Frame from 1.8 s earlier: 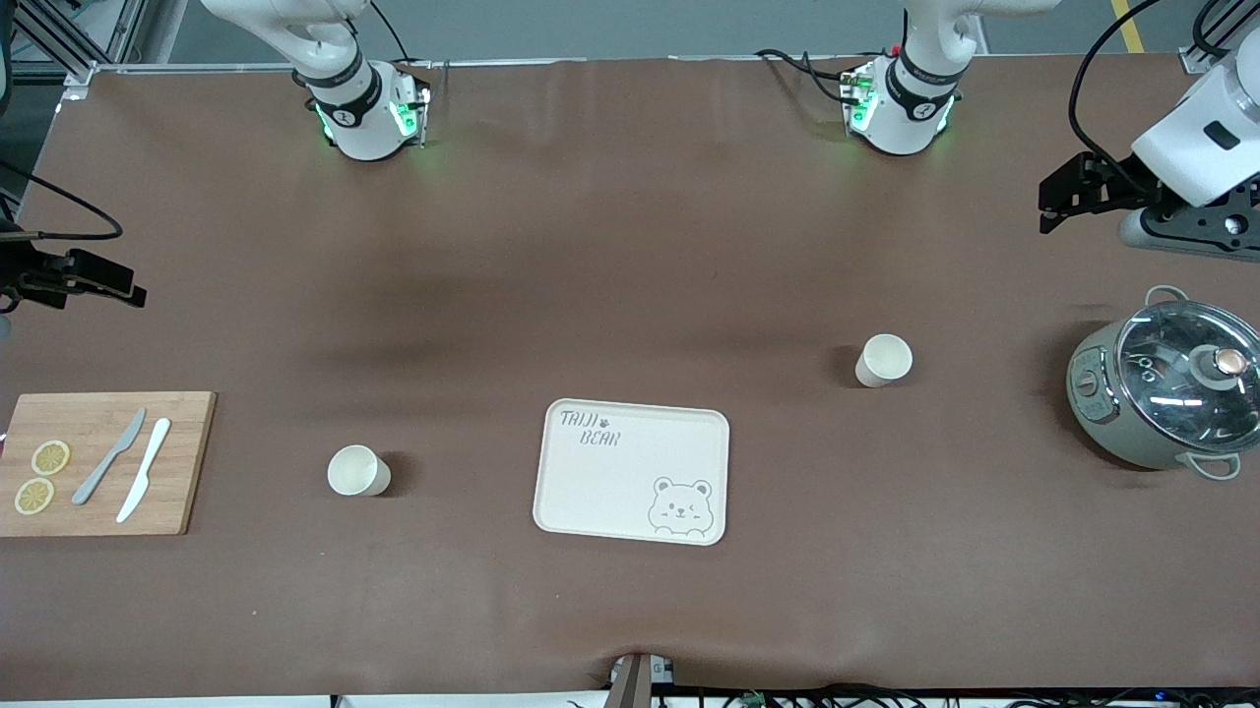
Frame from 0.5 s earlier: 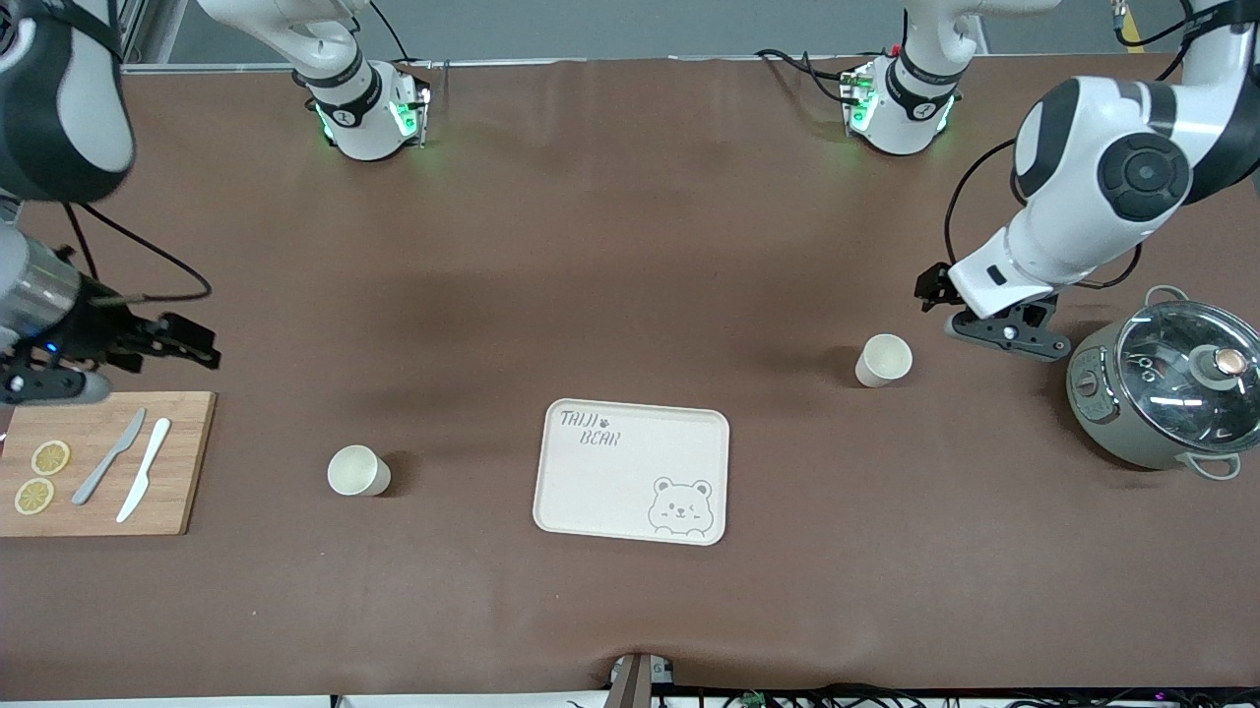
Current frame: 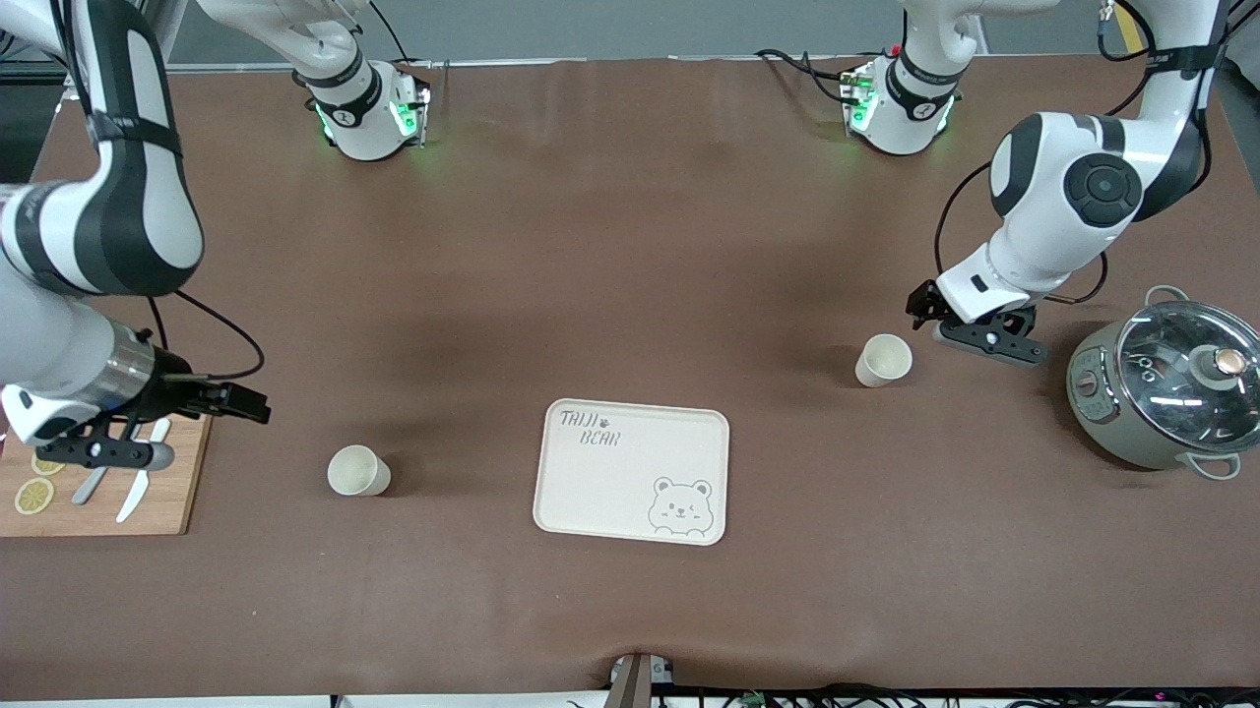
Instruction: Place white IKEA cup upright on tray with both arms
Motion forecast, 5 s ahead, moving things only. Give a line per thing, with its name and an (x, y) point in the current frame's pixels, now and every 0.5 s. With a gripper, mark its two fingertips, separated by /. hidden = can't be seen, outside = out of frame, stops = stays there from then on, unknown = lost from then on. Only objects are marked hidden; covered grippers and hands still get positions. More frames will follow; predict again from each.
white cup: (358, 470) (358, 470) (358, 470) (358, 470) (359, 471) (360, 472) (359, 474) (354, 480) (354, 482) (371, 479) (417, 476)
white cup: (884, 360) (884, 360) (884, 360) (884, 360) (892, 364) (890, 372) (858, 378) (811, 392) (741, 418) (721, 436) (704, 445)
robot's left gripper: (917, 326)/(977, 343) (903, 343)/(960, 360) (888, 357)/(942, 373) (883, 366)/(934, 382) (906, 376)/(928, 382) (914, 380)/(918, 381) (872, 386)/(877, 387) (835, 397)/(840, 398) (755, 421)/(760, 421) (734, 438)/(739, 438) (720, 450)/(725, 449)
robot's right gripper: (203, 413)/(265, 417) (246, 449)/(303, 456) (288, 462)/(344, 466) (286, 474)/(341, 479) (293, 478)/(347, 482) (312, 480)/(364, 483) (319, 481)/(361, 484) (339, 484)/(344, 484) (341, 484)/(343, 484) (360, 481)/(362, 481) (397, 474)/(399, 475)

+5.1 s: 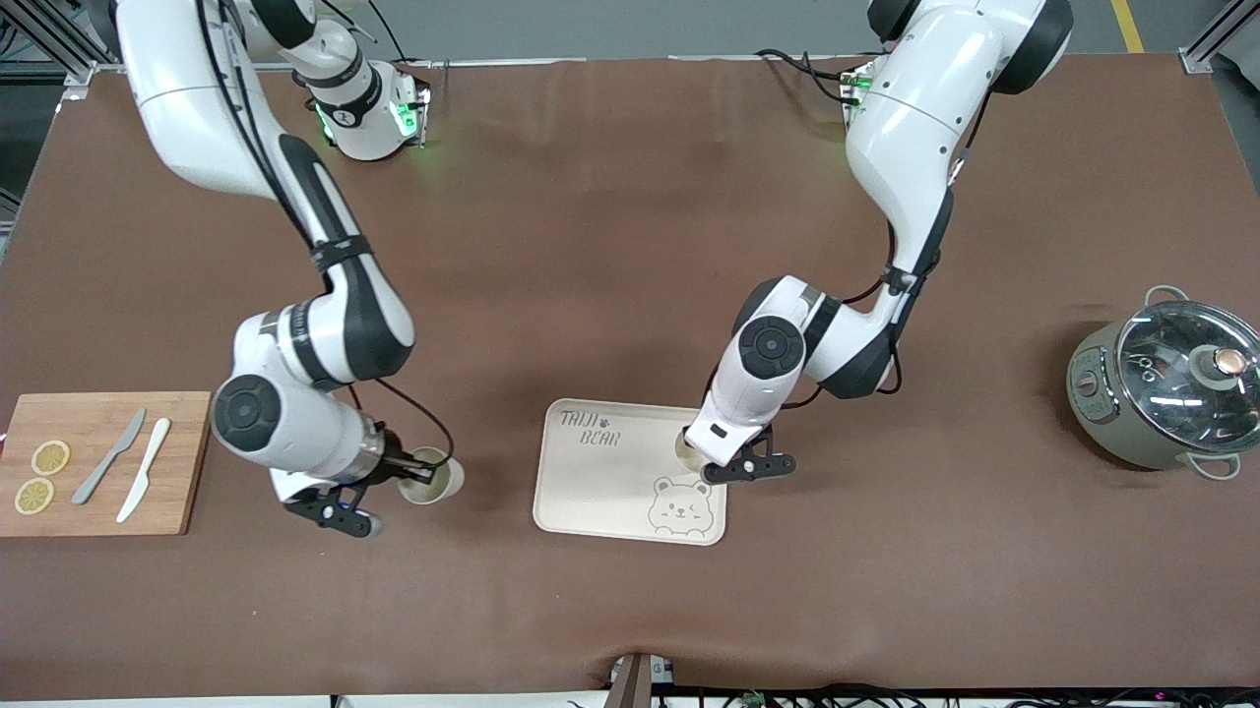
white cup: (431, 476) (495, 468) (546, 462) (572, 460) (586, 460) stops
robot's left gripper: (714, 450)/(719, 449) (709, 451)/(714, 450) (710, 451)/(715, 450) (710, 453)/(714, 452) (703, 455)/(726, 453) (689, 456)/(743, 448) (707, 443)/(764, 433) (777, 453)/(839, 443) (879, 479)/(945, 477) (954, 486)/(1023, 489) (1010, 388)/(1091, 394)
robot's right gripper: (417, 472)/(420, 473) (494, 455)/(496, 456) (546, 456)/(549, 457) (566, 457)/(568, 459) (576, 456)/(578, 457) (576, 457)/(579, 458) (561, 452)/(588, 466) (549, 449)/(594, 472) (540, 433)/(588, 457) (468, 351)/(528, 377) (319, 268)/(390, 290)

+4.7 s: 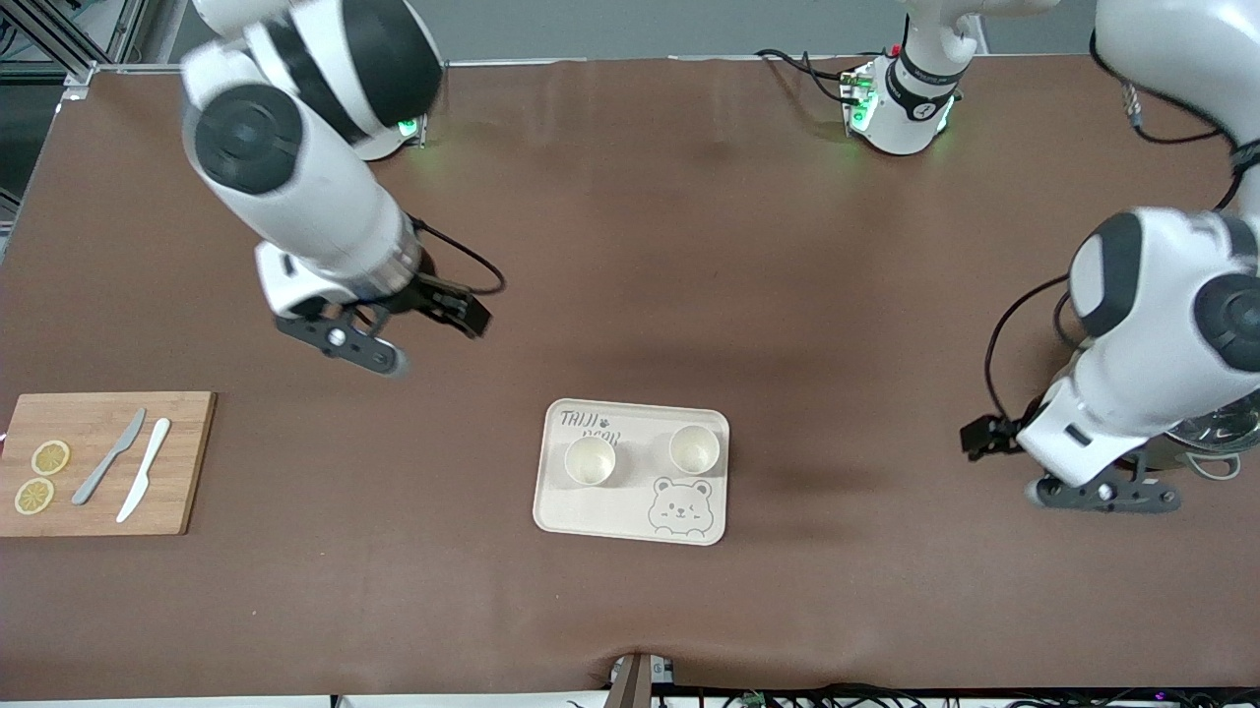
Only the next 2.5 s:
robot's left gripper: (972, 456)/(1046, 459) (1045, 342)/(1129, 348) (1067, 254)/(1159, 261) (1047, 235)/(1136, 246) (1047, 223)/(1136, 235) (1058, 228)/(1149, 238)
robot's right gripper: (409, 305)/(475, 330) (240, 247)/(312, 262) (98, 254)/(170, 259) (110, 279)/(180, 284) stops

